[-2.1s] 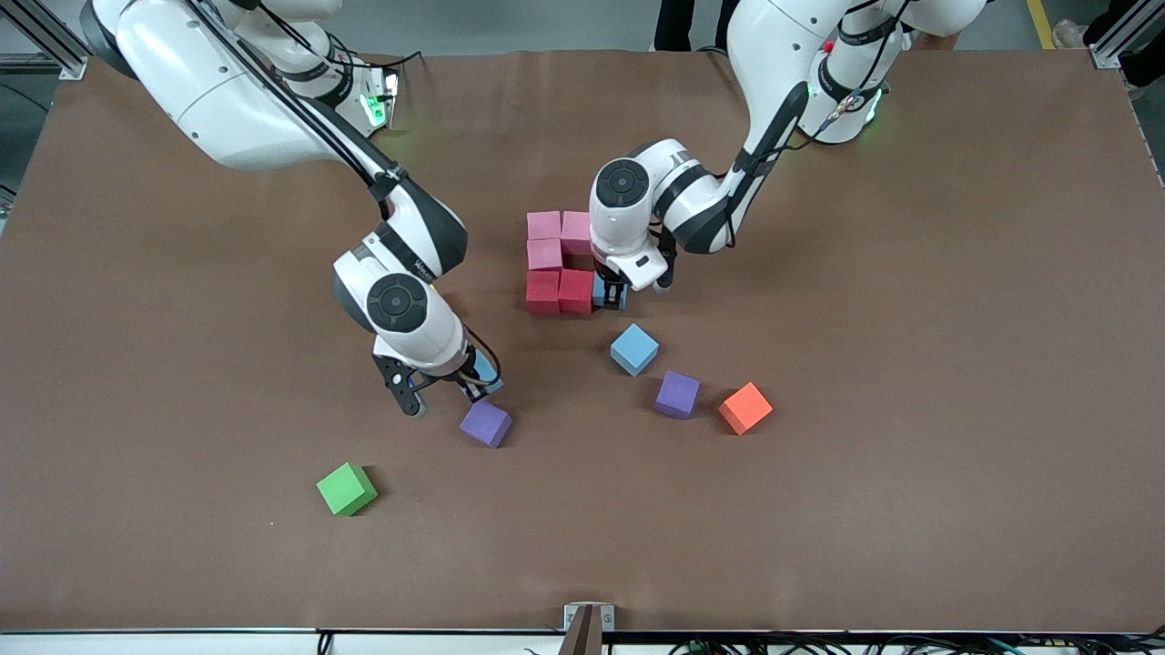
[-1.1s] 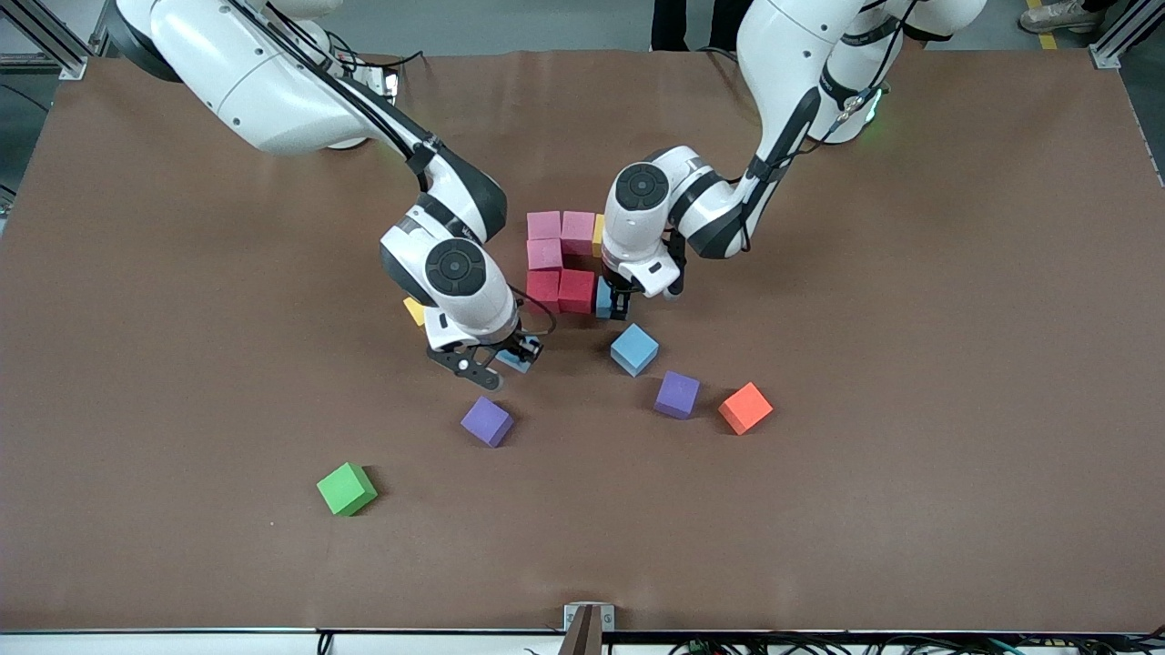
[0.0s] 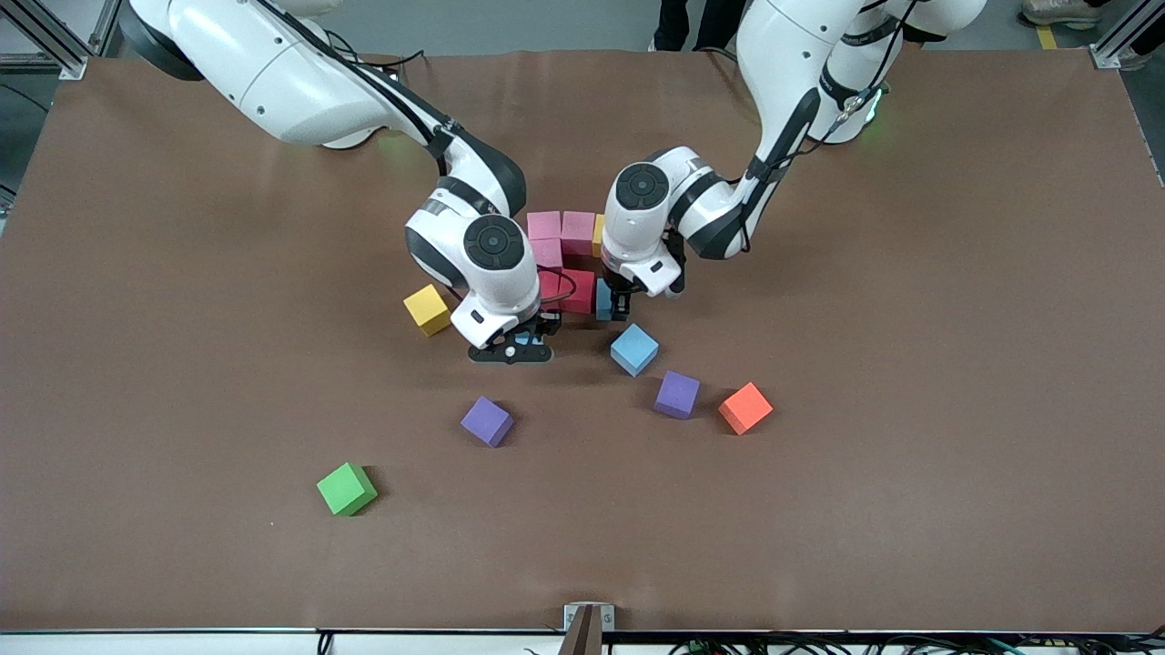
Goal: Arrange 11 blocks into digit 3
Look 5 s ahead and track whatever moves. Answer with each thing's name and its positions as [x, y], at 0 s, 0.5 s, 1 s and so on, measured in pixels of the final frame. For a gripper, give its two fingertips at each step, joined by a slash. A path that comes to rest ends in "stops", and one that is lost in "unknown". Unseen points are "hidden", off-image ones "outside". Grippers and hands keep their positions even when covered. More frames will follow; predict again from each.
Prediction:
robot's left gripper: [618, 313]/[618, 287] [614, 309]/[615, 283] [613, 308]/[614, 282] [612, 307]/[613, 281] [612, 310]/[614, 270] [609, 306]/[612, 264] [618, 311]/[628, 269] [635, 345]/[651, 301] [632, 364]/[656, 324] stops

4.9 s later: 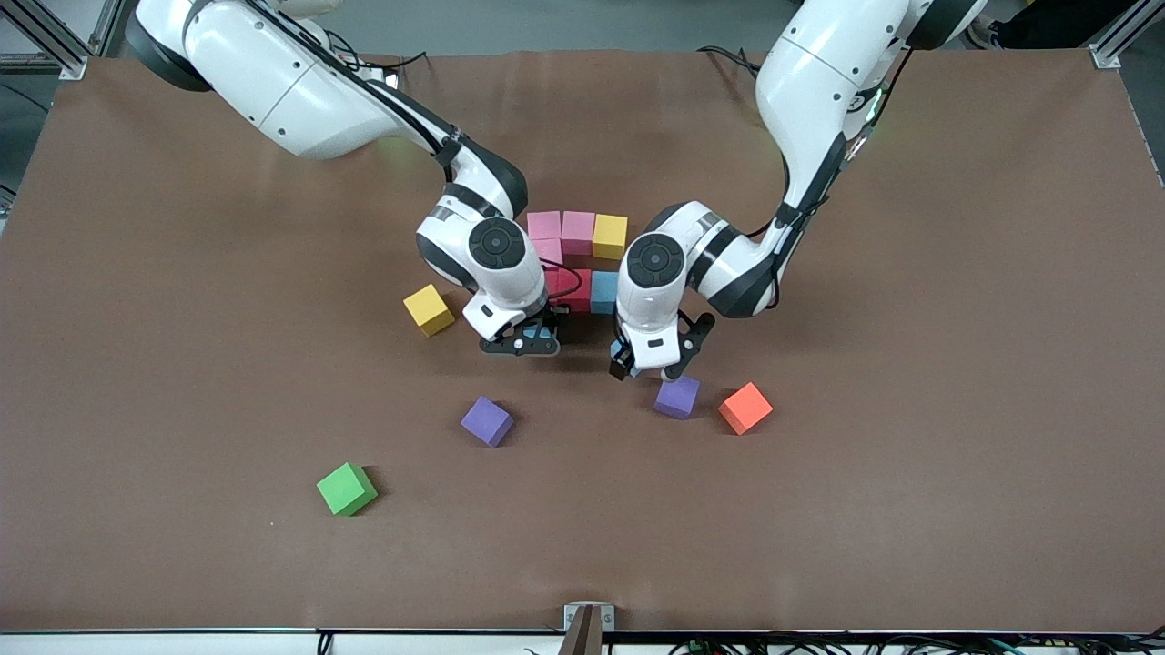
light blue block: [633, 349] [633, 349] [633, 350] [630, 355] [638, 364] [649, 374] stops
robot's left gripper: [627, 369]/[653, 332] [626, 372]/[652, 334] [623, 375]/[648, 338] [626, 371]/[643, 346] [627, 375]/[642, 353] [650, 388]/[663, 364] stops

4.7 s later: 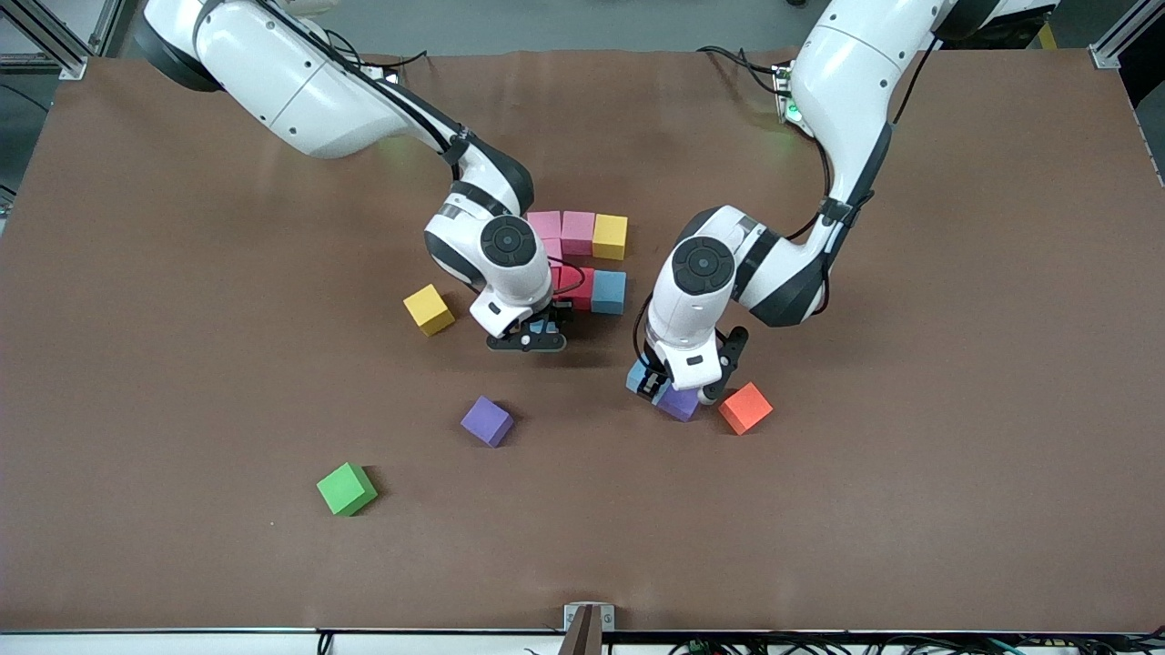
robot's left gripper: [651, 391]/[664, 366] [651, 391]/[664, 366] [651, 391]/[664, 366] [651, 391]/[664, 366] [652, 391]/[662, 365] [652, 391]/[659, 364] [653, 391]/[657, 363] [652, 388]/[651, 360] [657, 379]/[656, 351] stops
robot's right gripper: [517, 325]/[555, 324] [511, 327]/[557, 326] [508, 332]/[556, 332] [480, 339]/[530, 341] [373, 326]/[428, 338] [310, 317]/[367, 337] [293, 330]/[351, 349] [274, 350]/[329, 368] [188, 352]/[238, 379] [236, 328]/[272, 365] [335, 308]/[366, 342]

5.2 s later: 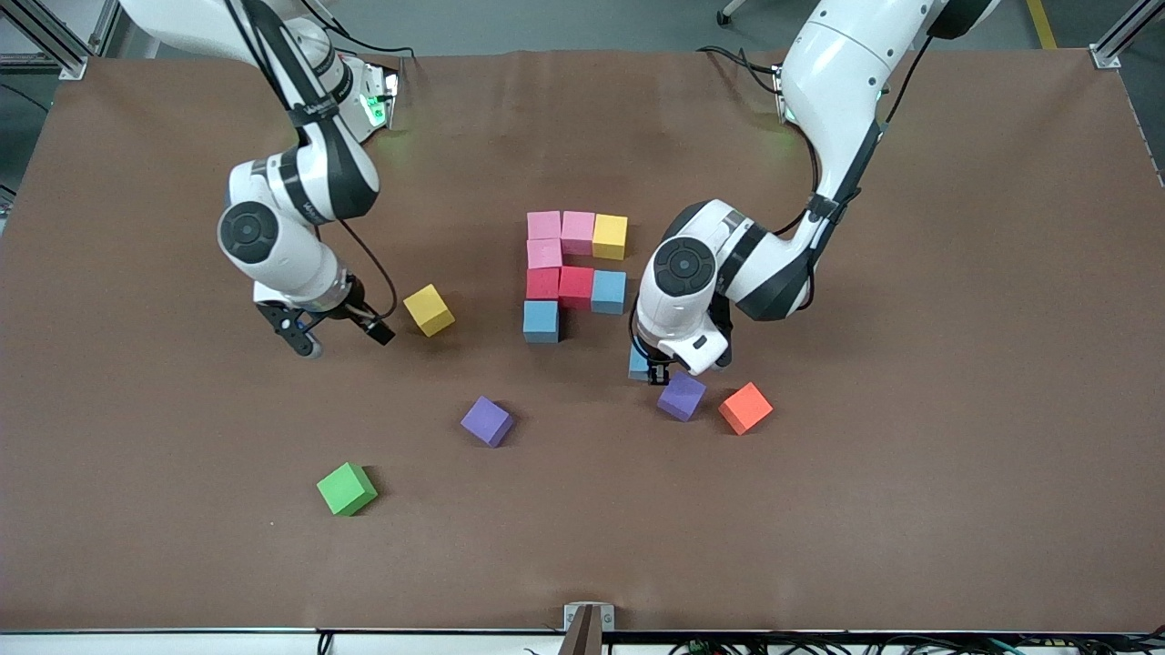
yellow block: [428, 309] [428, 309] [428, 309] [428, 309] [428, 309] [428, 311] [429, 316] [440, 330] [478, 353] [512, 365] [534, 360]
robot's right gripper: [354, 303]/[386, 335] [389, 302]/[420, 334] [397, 298]/[428, 329] [403, 294]/[433, 326] [411, 295]/[435, 322] [414, 299]/[431, 320] [411, 306]/[433, 320] [417, 328]/[446, 333] [460, 358]/[490, 359] [495, 369]/[525, 368] [513, 361]/[542, 359]

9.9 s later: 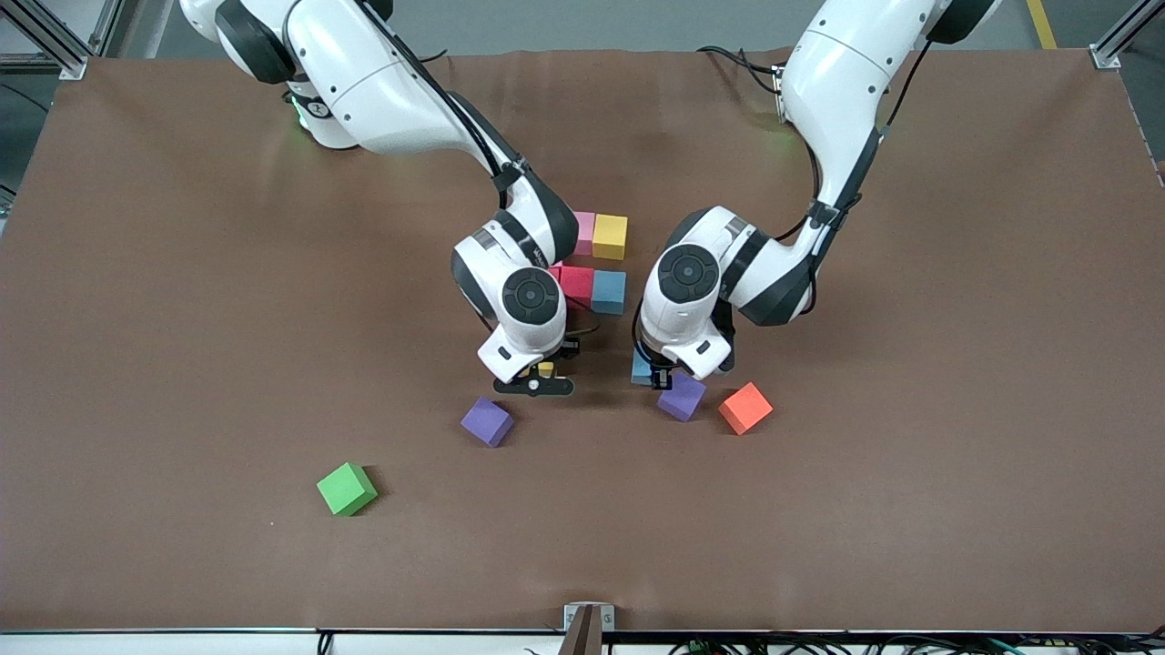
light blue block: [648, 364] [648, 364] [648, 364] [648, 364] [648, 364] [648, 366] [648, 366] [648, 366] [644, 369] [627, 371] [606, 363]
robot's left gripper: [658, 378]/[657, 350] [658, 378]/[657, 350] [658, 378]/[657, 350] [658, 378]/[657, 350] [658, 378]/[657, 350] [656, 380]/[656, 352] [656, 381]/[655, 353] [656, 381]/[655, 353] [654, 384]/[653, 356] [635, 389]/[634, 361] [613, 374]/[612, 347]
robot's right gripper: [524, 357]/[552, 357] [524, 357]/[552, 357] [524, 357]/[552, 357] [523, 357]/[551, 357] [523, 357]/[551, 357] [523, 357]/[551, 357] [520, 358]/[554, 357] [511, 358]/[559, 358] [508, 356]/[556, 356] [496, 360]/[546, 360] [412, 383]/[468, 382]

